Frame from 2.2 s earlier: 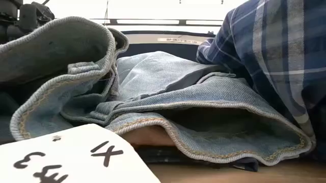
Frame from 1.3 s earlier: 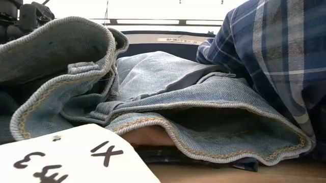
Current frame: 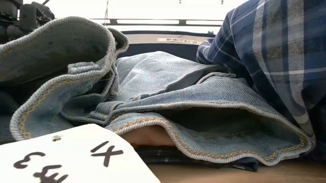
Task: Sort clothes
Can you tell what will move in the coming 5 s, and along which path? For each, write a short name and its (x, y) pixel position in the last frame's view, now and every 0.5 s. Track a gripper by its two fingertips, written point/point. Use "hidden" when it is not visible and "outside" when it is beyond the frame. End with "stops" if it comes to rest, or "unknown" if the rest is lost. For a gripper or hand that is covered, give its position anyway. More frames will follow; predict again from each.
left gripper: (38, 64)/(28, 64) (38, 64)/(28, 64) (38, 64)/(28, 64) (38, 64)/(28, 64) (38, 64)/(28, 64) (39, 62)/(29, 62) (44, 59)/(32, 59) (58, 49)/(46, 51) (72, 43)/(58, 48) (76, 45)/(66, 49) (75, 50)/(70, 52)

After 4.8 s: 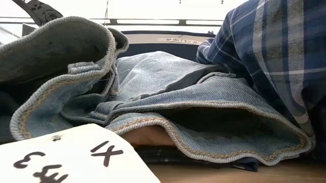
teal sock: hidden hidden hidden hidden (104, 25) (130, 18) (147, 23) (148, 23) hidden hidden hidden
left gripper: (76, 49)/(69, 52) (74, 50)/(71, 52) (76, 46)/(73, 48) (87, 31)/(84, 33) (102, 8)/(101, 10) (129, 1)/(127, 3) (147, 5)/(145, 7) (148, 5)/(146, 8) (147, 5)/(145, 10) outside outside

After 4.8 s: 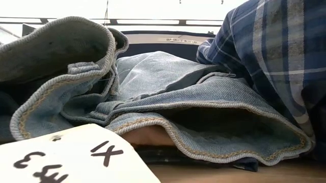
left gripper: outside outside (76, 33)/(64, 36) (71, 40)/(58, 42) (67, 46)/(54, 49) (72, 52)/(62, 55) (78, 54)/(71, 57) (84, 56)/(81, 58) (74, 52)/(71, 53) (62, 41)/(59, 42) (61, 32)/(58, 33)

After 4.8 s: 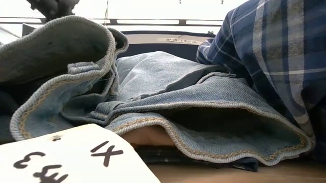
light grey garment: hidden hidden (130, 18) (156, 16) (153, 20) hidden hidden hidden hidden hidden hidden
left gripper: (61, 32)/(58, 33) outside outside outside outside outside outside outside (86, 14)/(76, 19) (80, 22)/(70, 27) (70, 35)/(59, 39)

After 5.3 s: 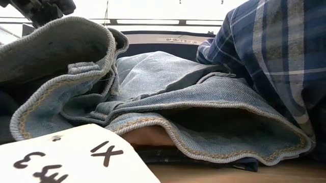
left gripper: (64, 43)/(52, 46) (59, 51)/(47, 54) (54, 59)/(42, 62) (53, 61)/(41, 64) (53, 61)/(41, 64) (53, 61)/(41, 63) stops

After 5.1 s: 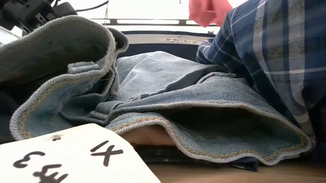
pink garment: (210, 10) (171, 16) hidden hidden hidden hidden hidden hidden hidden hidden hidden
left gripper: (56, 60)/(43, 63) (57, 61)/(44, 64) (57, 61)/(44, 64) (58, 60)/(45, 63) (59, 59)/(47, 61) (60, 57)/(48, 60) stops
right gripper: outside outside outside (179, 24)/(185, 25) outside outside (212, 47)/(222, 48) (215, 58)/(227, 58) (224, 67)/(231, 67) (229, 51)/(232, 51) (224, 13)/(227, 14)

